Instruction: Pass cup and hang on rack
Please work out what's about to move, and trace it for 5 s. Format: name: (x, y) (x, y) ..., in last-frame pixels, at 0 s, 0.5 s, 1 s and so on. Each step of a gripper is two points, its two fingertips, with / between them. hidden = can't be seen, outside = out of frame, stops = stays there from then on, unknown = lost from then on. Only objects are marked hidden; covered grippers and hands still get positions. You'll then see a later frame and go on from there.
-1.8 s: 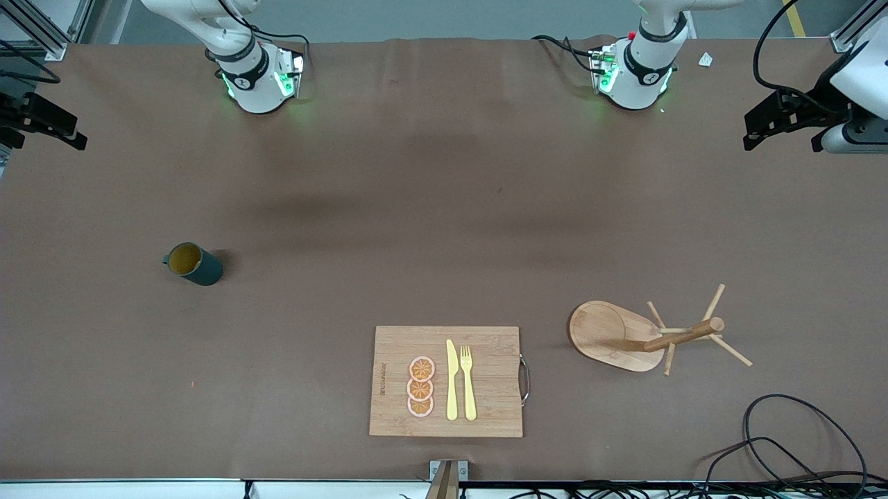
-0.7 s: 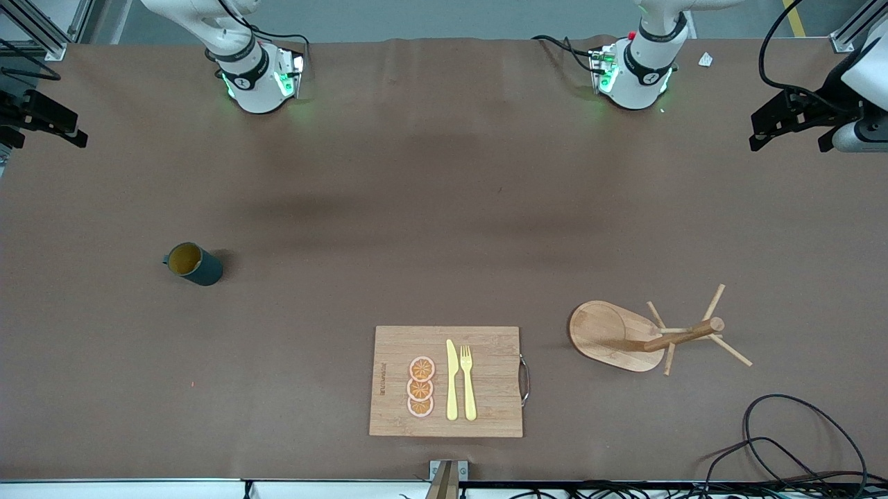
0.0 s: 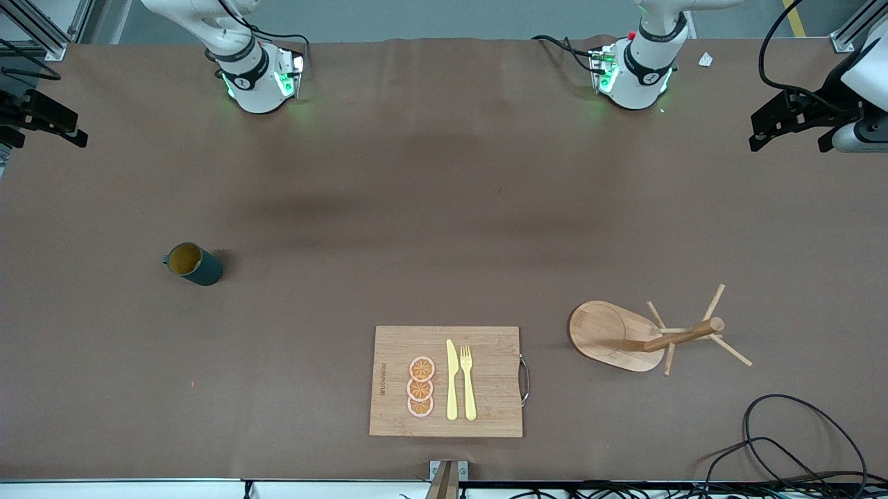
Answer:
dark teal mug: (194, 263) (194, 263) (194, 263) (194, 263) (194, 263) (194, 263) (196, 262) (200, 257) (241, 246) (352, 237) (438, 237)
robot's right gripper: (25, 142)/(83, 142) (25, 142)/(84, 141) (21, 141)/(79, 141) (50, 191)/(101, 192) (103, 254)/(147, 240) (153, 266)/(187, 250) (169, 270)/(190, 257) (180, 265)/(181, 264) (217, 251)/(219, 250) (345, 230)/(347, 230) (420, 232)/(423, 233)

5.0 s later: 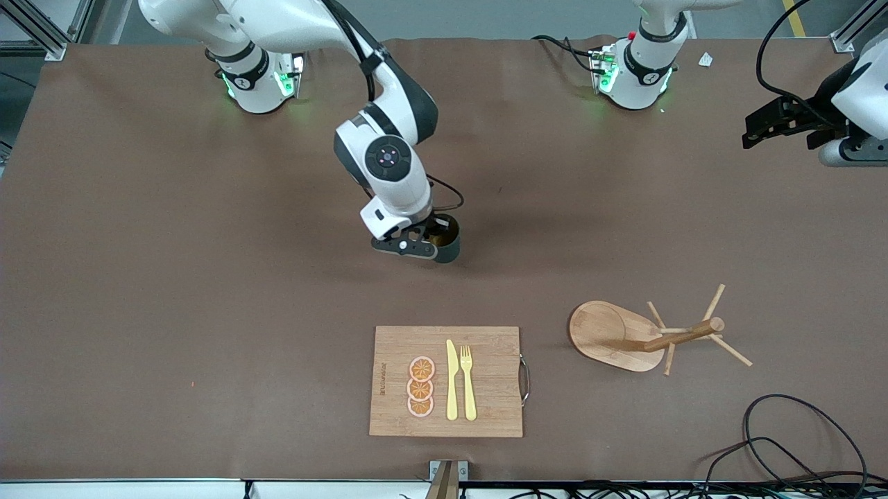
robot's left gripper: (748, 143)/(808, 143) (728, 170)/(784, 171) (674, 192)/(729, 196) (619, 210)/(672, 214) (540, 229)/(588, 227) (459, 230)/(502, 220) (405, 225)/(441, 208) (402, 223)/(430, 203) (424, 230)/(443, 214) (432, 233)/(446, 220) (431, 232)/(437, 227)
robot's right gripper: (423, 234)/(426, 234) (434, 235)/(436, 236) (432, 232)/(443, 233) (418, 231)/(455, 236) (352, 236)/(394, 236) (248, 243)/(292, 238) (137, 224)/(184, 225) (91, 206)/(140, 208) (70, 211)/(121, 213) (76, 208)/(127, 210) (65, 191)/(118, 194)

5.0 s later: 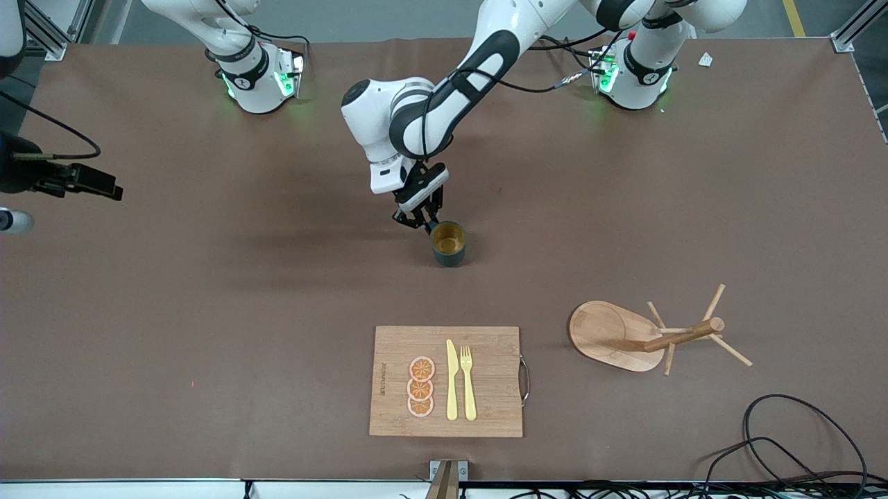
dark teal mug: (447, 244) (482, 261) (537, 286) (593, 313) (617, 322) (633, 325) (647, 328) (652, 331) (654, 334) (661, 335) (668, 337)
robot's left gripper: (431, 232)/(437, 227) (451, 245)/(458, 238) (529, 273)/(535, 265) (603, 309)/(604, 299) (631, 317)/(631, 306) (658, 321)/(657, 310) (666, 327)/(664, 316) (676, 329)/(674, 318) (677, 330)/(675, 319) (686, 333)/(684, 322) (697, 335)/(693, 324)
robot's right gripper: (66, 192)/(118, 195) (64, 160)/(118, 162) (52, 149)/(107, 151) (43, 137)/(99, 140) (43, 138)/(100, 140) (39, 136)/(96, 138) stops

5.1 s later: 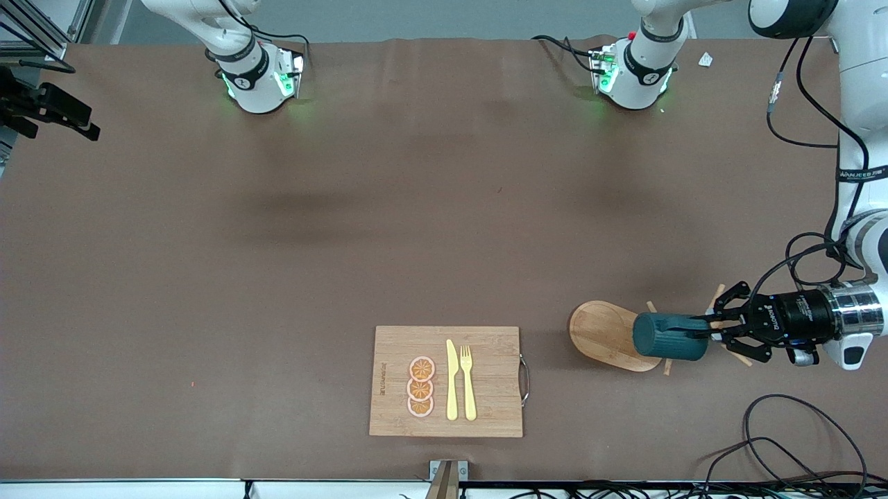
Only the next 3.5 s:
robot's left gripper: (698, 335)/(694, 324) (701, 341)/(694, 320) (715, 354)/(699, 303) (698, 311)/(691, 260) (667, 251)/(692, 218) (736, 232)/(791, 215) (782, 176)/(846, 166) (764, 140)/(826, 134)

